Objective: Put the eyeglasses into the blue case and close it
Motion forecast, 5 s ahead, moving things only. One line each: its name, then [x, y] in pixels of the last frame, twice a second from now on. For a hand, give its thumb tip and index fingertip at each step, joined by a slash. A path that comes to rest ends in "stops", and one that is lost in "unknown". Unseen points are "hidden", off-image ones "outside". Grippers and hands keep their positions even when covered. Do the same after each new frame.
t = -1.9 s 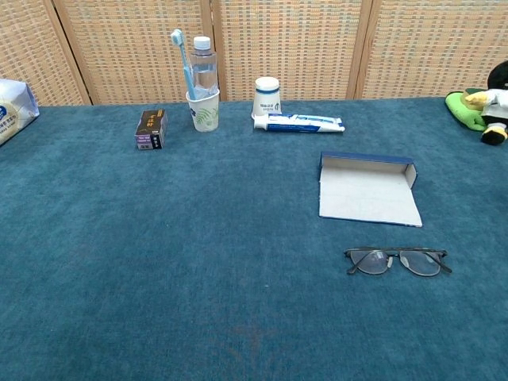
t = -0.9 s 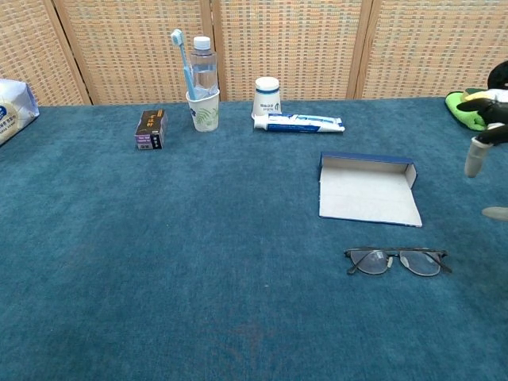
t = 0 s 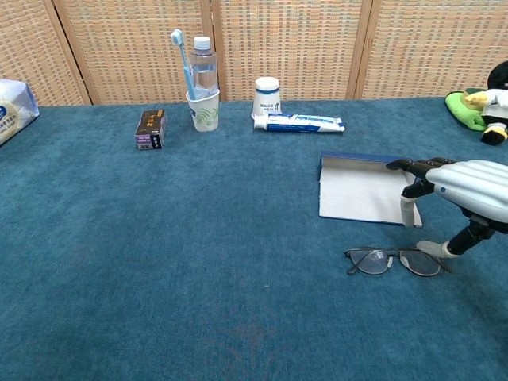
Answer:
black-framed eyeglasses: [397, 261] [397, 261] [397, 261] [397, 261] [397, 261] [395, 255] [386, 224] [379, 191] [373, 180] [374, 186] [371, 182]
right robot hand: [418, 245]/[409, 225] [401, 254]/[392, 235] [393, 255]/[386, 241] [389, 254]/[385, 244] [386, 253]/[386, 245] [384, 248]/[387, 241] [379, 218]/[382, 212] [373, 184]/[375, 177] [369, 172]/[369, 165] [367, 178]/[367, 171] [364, 176]/[365, 167]

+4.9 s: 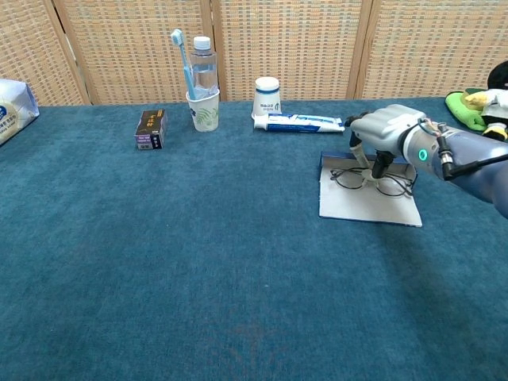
black-framed eyeglasses: [371, 182] [371, 184] [362, 183] [360, 182] [360, 182] [360, 182] [360, 184] [360, 187] [360, 187] [360, 185] [360, 182]
right robot hand: [363, 173]/[366, 167] [367, 187]/[364, 166] [360, 173]/[338, 125] [374, 187]/[338, 124] [383, 160]/[352, 90] [370, 156]/[347, 84] [357, 169]/[333, 101] [350, 170]/[326, 101] [347, 170]/[319, 100] [347, 184]/[317, 120] [345, 180]/[323, 117]

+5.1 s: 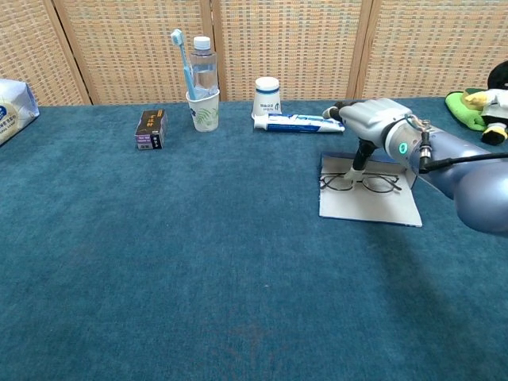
black-framed eyeglasses: [360, 182] [365, 173] [365, 173] [365, 173] [365, 173] [365, 173] [365, 173] [365, 171] [366, 165] stops
blue glasses case: [369, 188] [369, 188] [369, 188] [369, 188] [369, 188] [369, 188] [369, 188] [370, 184] [371, 176] [370, 167] [369, 166]
right robot hand: [344, 179]/[324, 116] [363, 167]/[348, 104] [360, 157]/[338, 87] [363, 189]/[330, 114] [347, 216]/[313, 153] [351, 222]/[316, 163] [354, 225]/[321, 168] [358, 221]/[328, 168] [361, 207]/[336, 159] [360, 186]/[341, 141] [359, 181]/[354, 155]

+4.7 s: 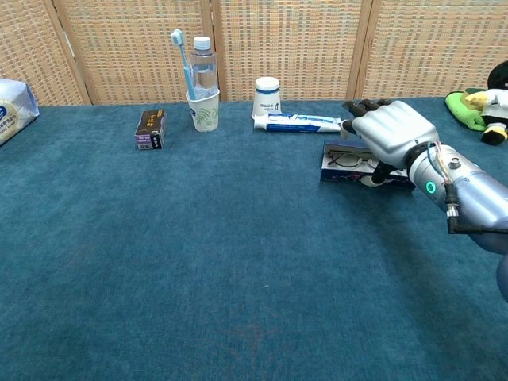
black-framed eyeglasses: [367, 160] [364, 162] [373, 178] [395, 215] [404, 220] [395, 210] [387, 196] hidden hidden hidden hidden
blue glasses case: [370, 165] [368, 166] [381, 180] [401, 219] [412, 220] [406, 207] [397, 196] [395, 198] [392, 198] [390, 198] [386, 194]
right robot hand: [361, 179]/[344, 137] [358, 182]/[361, 166] [379, 195]/[392, 189] [421, 237]/[435, 227] [431, 241]/[442, 231] [418, 226]/[429, 215] [405, 210]/[416, 200] [398, 199]/[335, 152] [390, 194]/[333, 149] [385, 193]/[331, 150] [380, 184]/[330, 141]

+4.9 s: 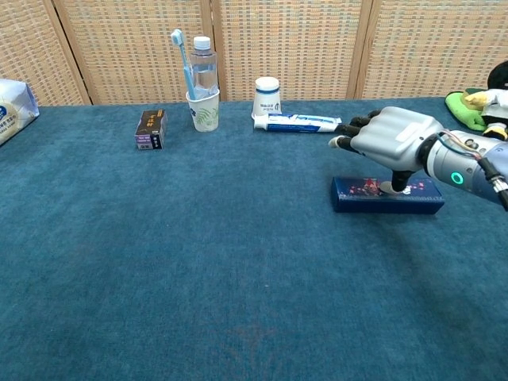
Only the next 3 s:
right robot hand: [380, 187]/[329, 144] [377, 173]/[332, 127] [391, 195]/[344, 141] [391, 205]/[357, 162] [388, 210]/[357, 170] [442, 183]/[404, 115] [496, 152]/[456, 61]

